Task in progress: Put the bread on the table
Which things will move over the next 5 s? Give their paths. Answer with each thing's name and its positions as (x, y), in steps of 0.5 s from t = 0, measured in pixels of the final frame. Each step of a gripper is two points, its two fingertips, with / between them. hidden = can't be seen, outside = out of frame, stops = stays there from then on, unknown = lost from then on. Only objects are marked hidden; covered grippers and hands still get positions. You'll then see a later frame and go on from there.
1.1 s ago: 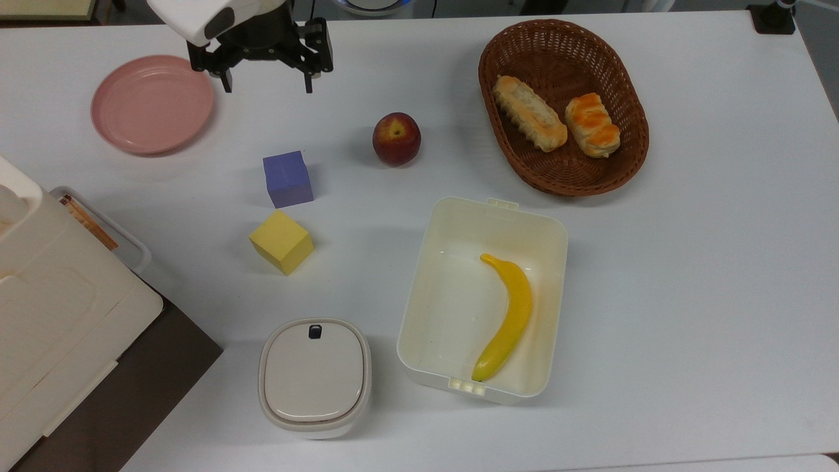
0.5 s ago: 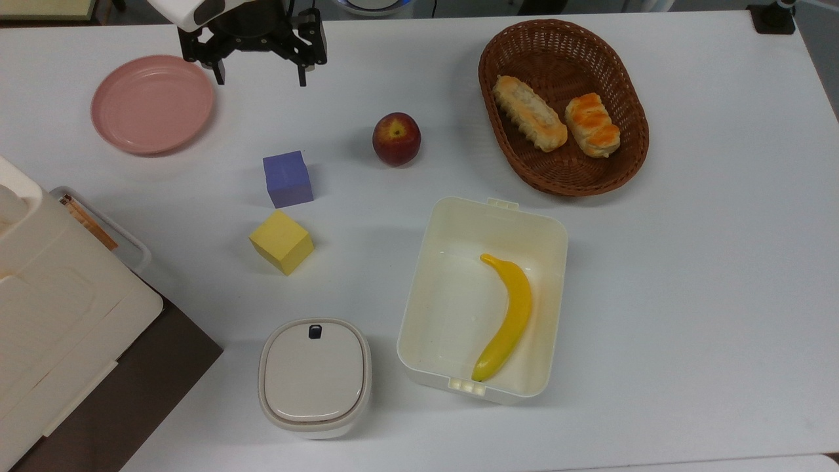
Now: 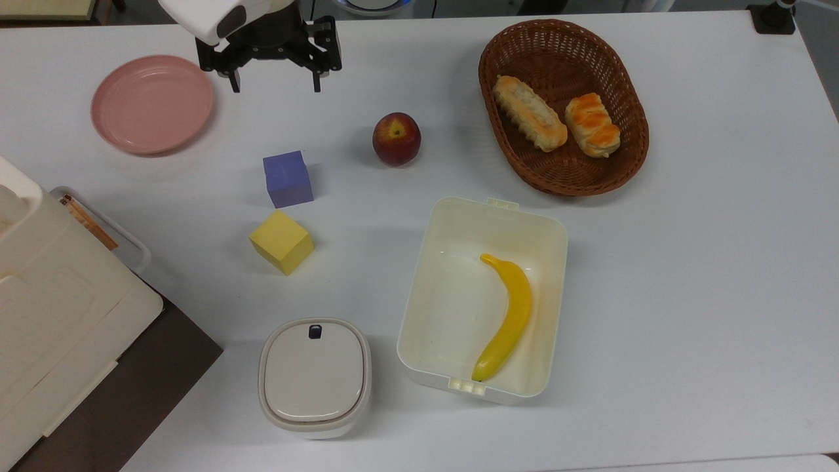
gripper: (242, 85)/(315, 85) (283, 111)/(349, 107) (337, 121)/(395, 110) (363, 128)/(417, 114) (427, 120)/(479, 106) (513, 120)/(563, 108) (558, 136)/(607, 126) (570, 136)/(609, 128) (585, 137)/(588, 136) (582, 121)/(585, 121) (560, 115)/(606, 109)

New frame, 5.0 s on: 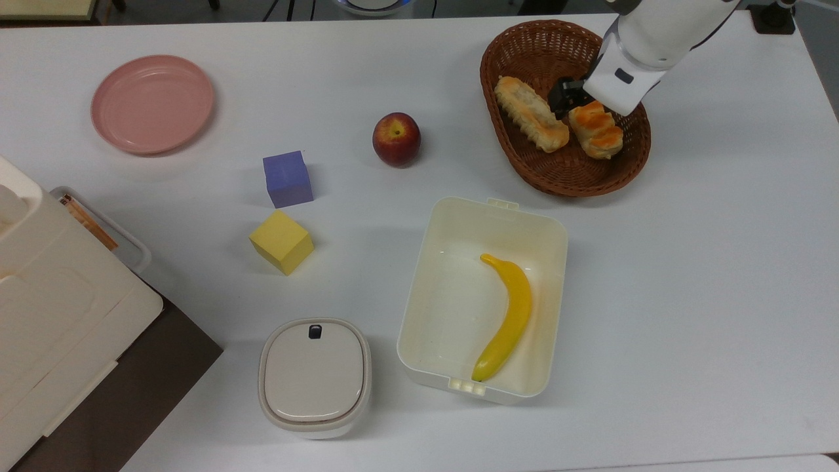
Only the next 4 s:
short glazed bread roll: (595, 127) (595, 127) (595, 127) (595, 127) (594, 128) (589, 112) (497, 98) (389, 112) (329, 159)
gripper: (562, 115)/(604, 109) (557, 120)/(607, 113) (565, 128)/(613, 119) (574, 130)/(622, 120) (586, 132)/(603, 129) (584, 115)/(596, 114) (490, 92)/(499, 91) (380, 99)/(388, 99) (308, 98)/(361, 95)

